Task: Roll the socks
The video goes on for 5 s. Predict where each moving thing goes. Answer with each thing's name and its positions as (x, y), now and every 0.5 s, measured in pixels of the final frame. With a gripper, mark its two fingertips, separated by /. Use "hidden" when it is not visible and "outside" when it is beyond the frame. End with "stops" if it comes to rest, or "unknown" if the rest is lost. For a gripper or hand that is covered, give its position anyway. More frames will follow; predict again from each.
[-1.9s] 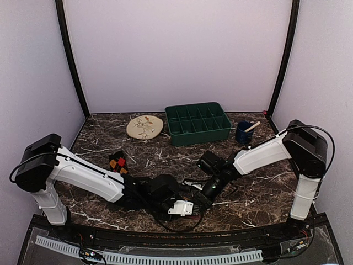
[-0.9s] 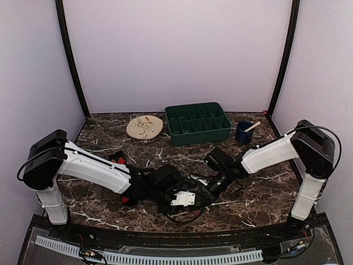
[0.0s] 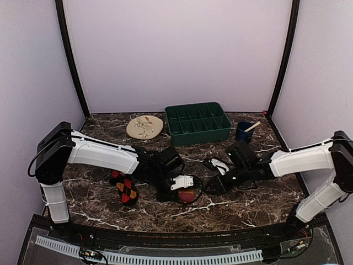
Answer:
pink and purple sock: (186, 197) (186, 198) (185, 199) (185, 200) hidden hidden (181, 200) (177, 198) (174, 197) (172, 196) (171, 195)
robot's left gripper: (177, 197)/(177, 200) (181, 201)/(181, 203) (181, 203)/(181, 205) (181, 204)/(181, 206) (181, 204)/(181, 206) (181, 204)/(181, 205) (178, 202)/(179, 203) (174, 198)/(176, 201) (170, 193)/(172, 195) (165, 190)/(168, 193) (162, 184)/(166, 188)
robot's right gripper: (204, 191)/(210, 187) (201, 197)/(208, 190) (194, 209)/(199, 199) (190, 211)/(194, 200) (190, 211)/(193, 199) (189, 206)/(191, 199) (186, 205)/(187, 201) (182, 205)/(183, 201) (179, 204)/(180, 201) (176, 203)/(177, 200) (175, 202)/(175, 199)

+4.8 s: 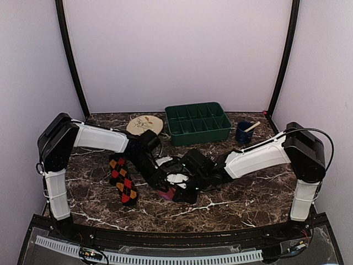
pink and purple sock: (171, 195) (171, 195) (173, 196) (176, 197) (176, 197) (179, 191) (180, 160) (185, 122) (192, 110) (198, 114) (201, 124)
robot's left gripper: (163, 187)/(166, 190) (159, 180)/(163, 184) (150, 171)/(156, 174) (152, 175)/(156, 177) (160, 188)/(163, 194) (152, 170)/(157, 176) (154, 148)/(159, 152) (159, 124)/(162, 126) (158, 127)/(161, 128) (161, 125)/(163, 125) (162, 125)/(164, 125)
robot's right gripper: (175, 202)/(176, 200) (175, 202)/(175, 199) (176, 201)/(177, 200) (180, 201)/(181, 200) (180, 201)/(181, 200) (183, 198)/(185, 197) (184, 169)/(185, 169) (187, 115)/(189, 115) (197, 112)/(199, 111) (200, 117)/(202, 116) (200, 125)/(202, 124)

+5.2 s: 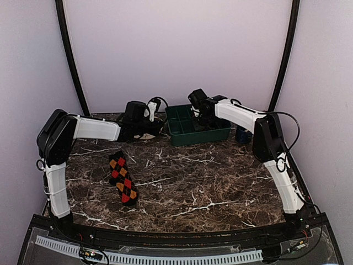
robot's left gripper: (163, 124)/(164, 124) (163, 129)/(164, 129) (163, 128)/(164, 129) (163, 130)/(164, 130) (159, 124)/(162, 125) (142, 125)/(148, 127) (112, 145)/(126, 142) (102, 152)/(116, 143) (106, 157)/(114, 152) (115, 156)/(120, 153) (119, 156)/(124, 153)
robot's right gripper: (200, 127)/(202, 126) (198, 131)/(200, 130) (200, 139)/(202, 138) (199, 139)/(204, 138) (198, 132)/(207, 131) (193, 120)/(204, 116) (182, 128)/(203, 120) (172, 119)/(183, 114) (142, 169)/(151, 158) (140, 209)/(143, 193) (134, 209)/(134, 193)

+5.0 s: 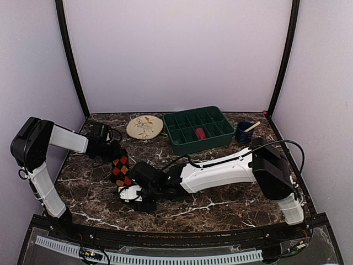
black argyle sock: (122, 177) (123, 176) (123, 175) (128, 175) (140, 179) (146, 186) (148, 189) (148, 189) (148, 188) (148, 185) (148, 181)
robot's left gripper: (119, 155)/(124, 153) (122, 155)/(125, 152) (123, 154)/(127, 152) (126, 154)/(129, 151) (150, 156)/(153, 154) (156, 164)/(160, 163) (140, 140)/(145, 138) (133, 146)/(138, 144) (130, 153)/(134, 152) (134, 158)/(138, 158) (140, 168)/(145, 168)
robot's right gripper: (134, 209)/(134, 193) (130, 205)/(129, 192) (131, 202)/(130, 194) (133, 201)/(133, 200) (143, 206)/(143, 206) (148, 220)/(148, 219) (144, 198)/(144, 198) (149, 176)/(149, 176) (148, 174)/(148, 174) (149, 170)/(149, 169) (151, 166)/(151, 166)

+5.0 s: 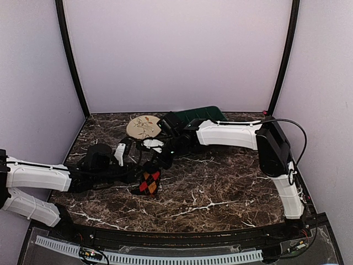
robot's left gripper: (141, 168)/(145, 169) (146, 182)/(151, 184) (145, 187)/(150, 189) (146, 188)/(151, 190) (146, 190)/(151, 192) (147, 193)/(152, 195) stops
robot's right gripper: (151, 166)/(151, 166) (150, 167)/(150, 167) (151, 166)/(151, 166) (151, 167)/(151, 167) (152, 168)/(152, 168) (153, 170)/(153, 169) (154, 170)/(154, 170) (155, 171)/(155, 170) (154, 169)/(156, 166) (156, 166)/(159, 162) (159, 165)/(163, 160)

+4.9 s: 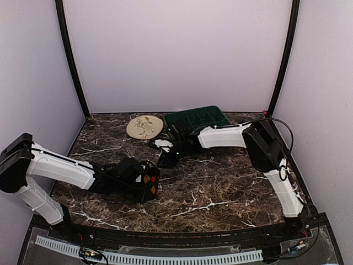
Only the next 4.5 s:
black argyle sock: (148, 184) (148, 185) (147, 185) (147, 185) (147, 185) (147, 185) (148, 186) (149, 189) (151, 191) (152, 191)
robot's left gripper: (146, 194)/(152, 195) (144, 188)/(153, 189) (123, 173)/(136, 171) (107, 181)/(119, 175) (105, 182)/(117, 176) (105, 183)/(117, 176) (109, 184)/(120, 179) (121, 186)/(132, 185) (135, 190)/(143, 193) (144, 196)/(149, 199)
robot's right gripper: (159, 165)/(162, 160) (163, 162)/(168, 155) (156, 179)/(160, 169) (145, 196)/(148, 181) (148, 200)/(149, 190) (149, 200)/(149, 194) (151, 199)/(151, 198) (154, 200)/(154, 199) (156, 200)/(156, 200) (157, 201)/(158, 201)

